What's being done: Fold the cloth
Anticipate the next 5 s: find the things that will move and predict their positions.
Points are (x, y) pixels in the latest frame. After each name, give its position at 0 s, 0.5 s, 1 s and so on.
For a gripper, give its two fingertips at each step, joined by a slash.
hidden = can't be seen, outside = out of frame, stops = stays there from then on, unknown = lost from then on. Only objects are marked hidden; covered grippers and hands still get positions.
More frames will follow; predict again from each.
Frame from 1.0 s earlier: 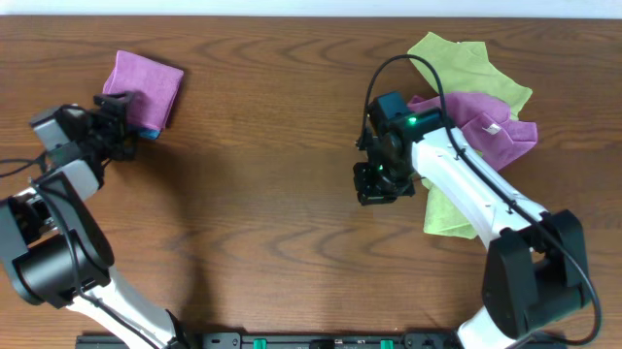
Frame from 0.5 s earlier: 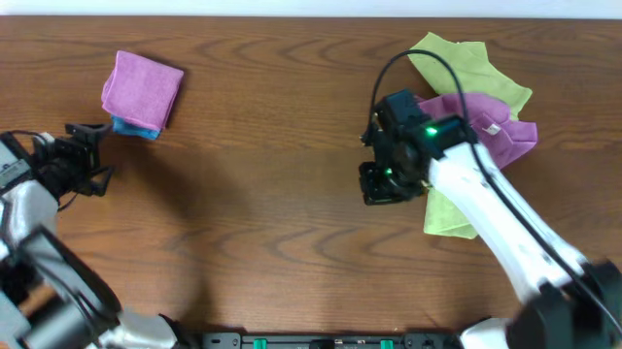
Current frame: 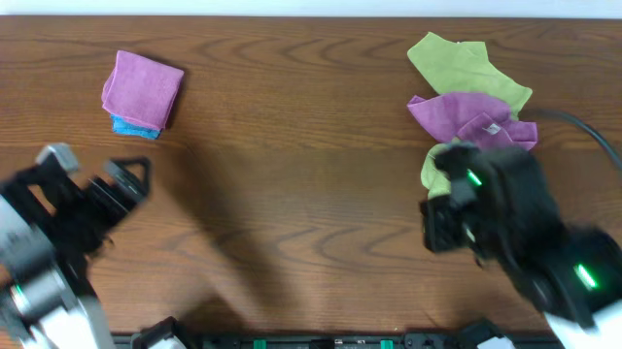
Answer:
robot's left gripper: (121, 193)/(151, 168) (156, 272)/(211, 267) (166, 284)/(217, 276) (159, 283)/(210, 273) (178, 224)/(229, 233) (195, 216)/(239, 223) stops
robot's right gripper: (423, 207)/(423, 207) (428, 269)/(428, 269) (399, 276)/(444, 273) (399, 275)/(444, 274) (399, 275)/(444, 274) (399, 275)/(444, 274) (399, 275)/(444, 274) (403, 268)/(450, 266) (455, 217)/(503, 233) (446, 227)/(498, 232) (445, 231)/(497, 234)

